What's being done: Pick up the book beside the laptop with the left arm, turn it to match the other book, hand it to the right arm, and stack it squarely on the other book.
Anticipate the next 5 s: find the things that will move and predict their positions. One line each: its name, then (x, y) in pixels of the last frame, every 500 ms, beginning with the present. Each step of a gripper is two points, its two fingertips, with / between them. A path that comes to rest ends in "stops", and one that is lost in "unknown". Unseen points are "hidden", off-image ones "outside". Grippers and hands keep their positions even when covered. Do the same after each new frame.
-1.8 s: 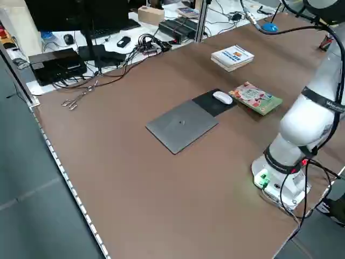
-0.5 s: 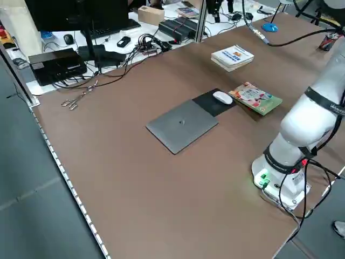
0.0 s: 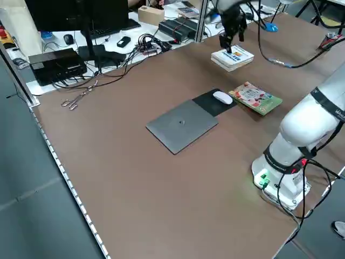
green book with colourful cover: (256, 98) (256, 98) (256, 98) (256, 98) (256, 98) (256, 98) (255, 96) (253, 93) (250, 86) (248, 76) (243, 66)
robot's left gripper: (241, 43)/(230, 55) (253, 74)/(243, 86) (254, 87)/(247, 99) (254, 101)/(248, 114) (259, 102)/(253, 114) (258, 102)/(253, 113) (257, 101)/(253, 112) (255, 103)/(254, 108) (253, 96)/(251, 99) (249, 79)/(247, 81) (242, 52)/(240, 54)

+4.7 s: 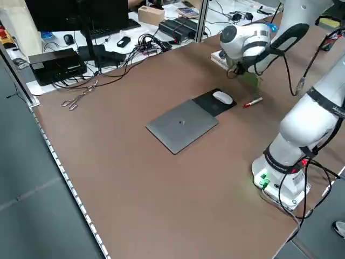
green book with colourful cover: (246, 72) (240, 62) (234, 53) (229, 45) (233, 45) (236, 45) (234, 48) stops
robot's left gripper: (248, 70)/(246, 72) (236, 45)/(234, 47) (229, 38)/(226, 40) (225, 37)/(222, 39) (232, 37)/(230, 38) (231, 40)/(229, 41) (223, 49)/(221, 49) (221, 52)/(219, 53) stops

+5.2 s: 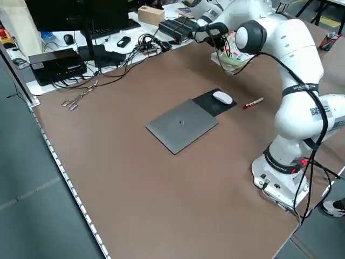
robot's left gripper: (221, 51)/(219, 50) (223, 50)/(221, 50) (225, 50)/(220, 49) (228, 48)/(216, 46) (224, 33)/(210, 35) (215, 21)/(199, 26) (214, 9)/(198, 12) outside/(190, 3) (209, 6)/(194, 11) (209, 10)/(193, 15) (207, 13)/(191, 17)
robot's right gripper: outside outside outside outside (283, 1)/(276, 2) (257, 20)/(256, 20) (239, 32)/(239, 32) (229, 44)/(229, 44) (227, 48)/(227, 47) stops

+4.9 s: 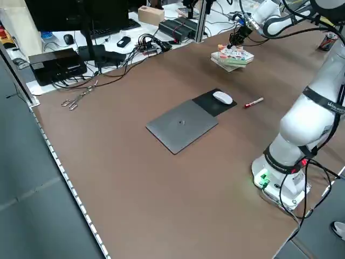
robot's right gripper: (228, 49)/(227, 48) (230, 48)/(230, 48) (235, 49)/(234, 49) (239, 50)/(238, 50) (240, 50)/(240, 50) (240, 48)/(240, 48) (237, 41)/(237, 41) (226, 50)/(226, 49) (221, 58)/(221, 57) stops

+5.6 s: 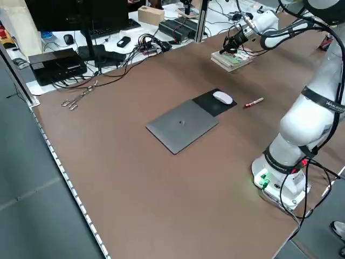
robot's right gripper: (220, 53)/(219, 53) (220, 55)/(219, 54) (219, 54)/(219, 54) (219, 53)/(218, 52) (225, 44)/(224, 44) (235, 43)/(235, 43) (240, 48)/(240, 48) (240, 48)/(240, 48) stops

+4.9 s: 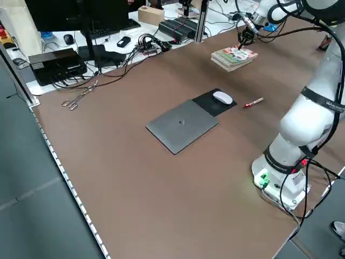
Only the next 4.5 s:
robot's right gripper: (238, 50)/(238, 50) (237, 51)/(237, 51) (236, 52)/(236, 52) (236, 52)/(236, 52) (236, 52)/(236, 52) (235, 52)/(235, 51) (235, 51)/(234, 51) (234, 50)/(234, 50) (234, 44)/(233, 44) (241, 26)/(241, 26)

